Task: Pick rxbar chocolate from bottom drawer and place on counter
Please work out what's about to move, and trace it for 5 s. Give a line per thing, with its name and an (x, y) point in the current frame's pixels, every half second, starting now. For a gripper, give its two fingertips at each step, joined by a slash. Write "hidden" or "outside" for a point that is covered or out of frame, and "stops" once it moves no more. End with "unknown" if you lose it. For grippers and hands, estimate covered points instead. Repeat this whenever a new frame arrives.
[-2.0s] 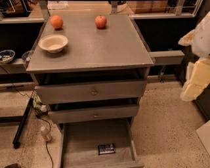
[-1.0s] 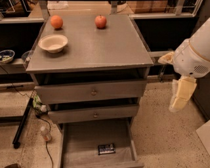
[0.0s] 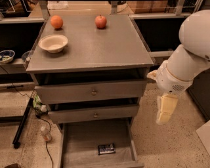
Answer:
robot gripper: (147, 76)/(159, 123) (145, 79)/(156, 125) (140, 81)/(149, 123) (137, 83)/(146, 123) (136, 84)/(144, 124) (134, 88)/(141, 126) (130, 93)/(137, 130) (129, 95)/(135, 131) (126, 100)/(131, 136) (124, 104)/(127, 137) (123, 107)/(125, 140)

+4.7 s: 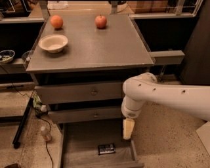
robot gripper: (124, 105)/(126, 138) (123, 108)/(125, 140) (121, 111)/(123, 143) (119, 115)/(120, 145) (116, 118)/(118, 148) (117, 119)/(118, 148) (118, 120)/(120, 149) (119, 122)/(120, 151) (121, 127)/(119, 154) (120, 127)/(119, 154) (119, 129)/(118, 155)

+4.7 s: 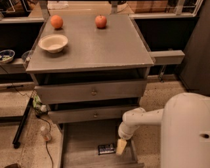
robot gripper: (120, 128)/(118, 154) (119, 129)/(118, 155) (117, 131)/(116, 156) (115, 133)/(113, 157) (112, 133)/(110, 156) (111, 133)/(109, 156) (109, 133)/(107, 155) (109, 138)/(107, 160) (108, 139)/(106, 160) stops

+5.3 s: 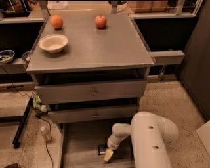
dark rxbar chocolate bar: (107, 149) (106, 151) (105, 156) (105, 156) (106, 154) (105, 150) (107, 147) (111, 144) (113, 142) (117, 139) (121, 136)
robot gripper: (108, 141)/(106, 161) (108, 147)/(107, 155) (108, 152)/(108, 155) (108, 151)/(108, 154) (108, 149)/(108, 152) (108, 146)/(108, 149) (110, 143)/(110, 146) (114, 140)/(114, 143) (116, 138)/(115, 141) (119, 135)/(119, 138) (123, 132)/(123, 135)

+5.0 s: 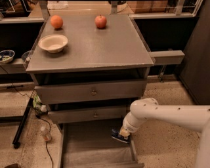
dark rxbar chocolate bar: (121, 136) (122, 134) (124, 130) (127, 123) (128, 118) (130, 107) (132, 97) (140, 89) (145, 80) (149, 71) (153, 63)
robot gripper: (123, 132)/(123, 135) (124, 130)/(124, 133) (125, 126)/(125, 129) (128, 119)/(128, 122) (129, 114)/(129, 117) (130, 104)/(130, 106) (132, 93)/(132, 96) (140, 84)/(140, 87) (144, 76)/(144, 79) (148, 67)/(148, 70) (151, 58)/(151, 61)

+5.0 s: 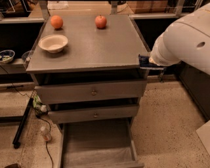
dark rxbar chocolate bar: (153, 63) (152, 59) (148, 50) (143, 43) (138, 39) (133, 37) (129, 37) (126, 37) stops
robot gripper: (151, 58)/(151, 61) (151, 54)/(151, 57) (147, 46)/(147, 49) (142, 39)/(142, 42) (137, 35)/(137, 38) (132, 34)/(132, 36) (128, 33)/(128, 36) (125, 33)/(125, 36) stops

